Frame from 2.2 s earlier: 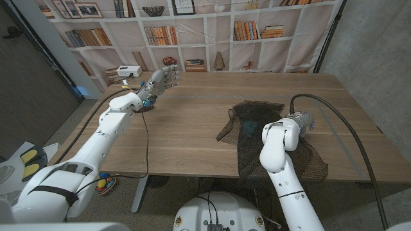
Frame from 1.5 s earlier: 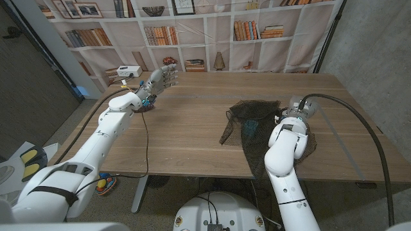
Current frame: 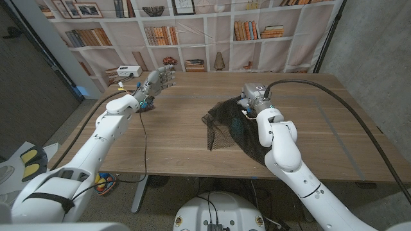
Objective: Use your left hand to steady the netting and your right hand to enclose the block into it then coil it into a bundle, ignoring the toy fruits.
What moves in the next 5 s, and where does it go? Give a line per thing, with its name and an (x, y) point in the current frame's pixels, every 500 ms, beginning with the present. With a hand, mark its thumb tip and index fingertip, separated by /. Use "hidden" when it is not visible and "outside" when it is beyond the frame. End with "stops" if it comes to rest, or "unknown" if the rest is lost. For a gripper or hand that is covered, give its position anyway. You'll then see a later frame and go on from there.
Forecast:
black mesh netting: (239, 127) (230, 124) (224, 123) (223, 125) (220, 126) (218, 127) (221, 127) (223, 127) (223, 126) stops
teal block: (238, 126) (227, 125) (219, 123) (218, 121) hidden hidden hidden hidden hidden hidden hidden
right robot hand: (239, 101)/(245, 97) (233, 94)/(239, 90) (227, 90)/(232, 86) (218, 96)/(222, 93) (208, 105)/(209, 104) (198, 114)/(196, 116) (205, 111)/(203, 110) (215, 107)/(217, 99) (219, 109)/(226, 98) (220, 120)/(231, 105) (221, 130)/(235, 112)

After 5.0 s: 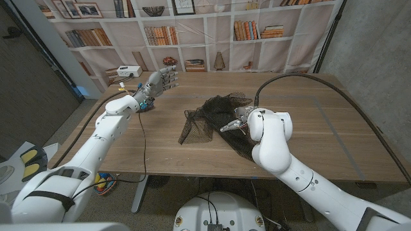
black mesh netting: (222, 124) (221, 124) (221, 124) (220, 123) (218, 121) (216, 119) (215, 116) (214, 116) (212, 116) (201, 116) (189, 114)
left robot hand: (175, 66)/(178, 73) (175, 66)/(177, 73) (174, 67)/(177, 73) (174, 67)/(177, 73) (175, 66)/(177, 73) (174, 66)/(177, 73) (174, 67)/(176, 73) (172, 68)/(174, 73) (167, 68)/(170, 74) (161, 69)/(164, 76) (157, 71)/(160, 77)
right robot hand: (221, 130)/(235, 112) (243, 137)/(253, 124) (228, 136)/(245, 121) (227, 136)/(242, 122) (232, 136)/(241, 124) (236, 133)/(240, 121) (240, 119)/(242, 109) (240, 104)/(242, 93) (233, 92)/(235, 81) (217, 87)/(218, 74) (202, 86)/(201, 75)

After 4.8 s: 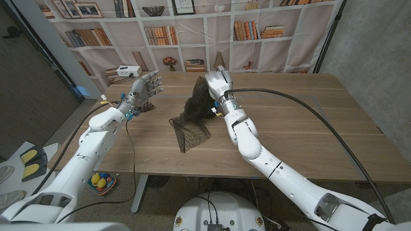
black mesh netting: (193, 114) (183, 115) (179, 117) (177, 118) (178, 116) (178, 116) (173, 117) stops
left robot hand: (158, 71)/(161, 77) (156, 72)/(159, 78) (154, 73)/(158, 79) (153, 73)/(157, 80) (152, 72)/(156, 78) (150, 70)/(154, 76) (149, 69)/(153, 75) (148, 66)/(153, 73) (148, 65)/(153, 71) stops
right robot hand: (207, 85)/(207, 75) (196, 86)/(193, 75) (183, 91)/(178, 81) (173, 93)/(176, 79) (170, 96)/(183, 82) (169, 91)/(183, 81) (168, 83)/(180, 77) (163, 79)/(169, 74) (164, 76)/(164, 60) (176, 65)/(176, 53) (190, 59)/(189, 49)

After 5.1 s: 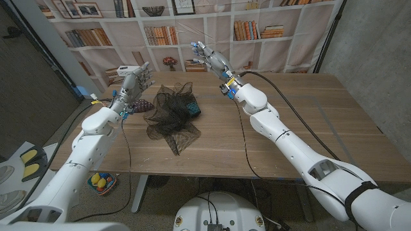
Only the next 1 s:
right robot hand: (193, 60)/(192, 49) (210, 61)/(209, 51) (224, 62)/(222, 53)

